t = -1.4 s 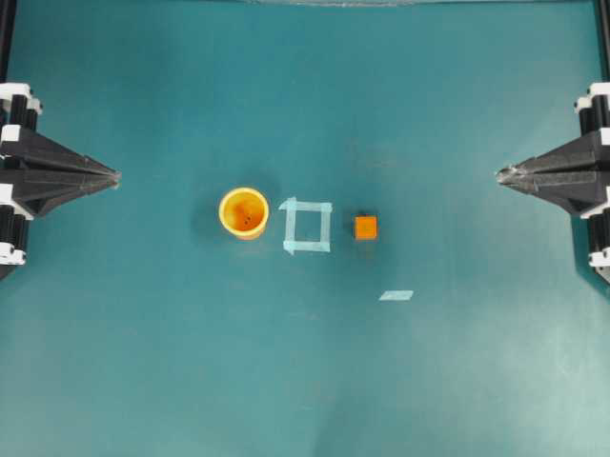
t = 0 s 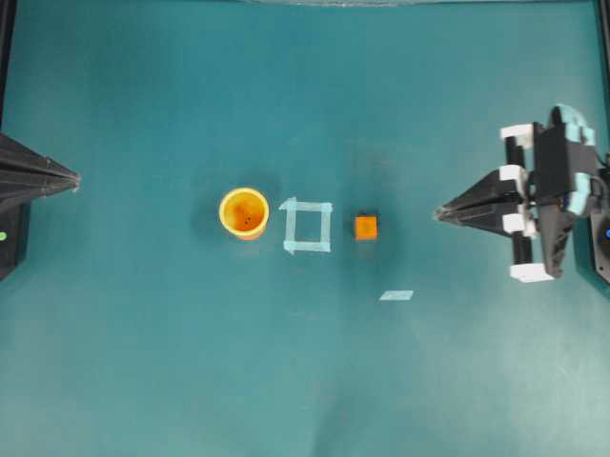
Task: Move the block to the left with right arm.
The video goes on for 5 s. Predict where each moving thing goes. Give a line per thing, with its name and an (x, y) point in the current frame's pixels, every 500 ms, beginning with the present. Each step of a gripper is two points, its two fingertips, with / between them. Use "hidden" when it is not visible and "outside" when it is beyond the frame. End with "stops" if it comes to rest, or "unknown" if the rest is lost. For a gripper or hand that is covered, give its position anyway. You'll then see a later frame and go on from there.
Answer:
orange block: (366, 228) (366, 228) (366, 228) (364, 226) (351, 221) (339, 215) (299, 204) (231, 194) (182, 189) (162, 185) (141, 182)
robot's right gripper: (442, 223)/(442, 203) (397, 254)/(397, 193) (365, 259)/(366, 205) (364, 244)/(366, 191) (363, 246)/(365, 196) (347, 237)/(349, 196) (296, 224)/(299, 179) (225, 215)/(229, 168) (176, 211)/(181, 163) (143, 202)/(149, 154) (131, 201)/(136, 153)

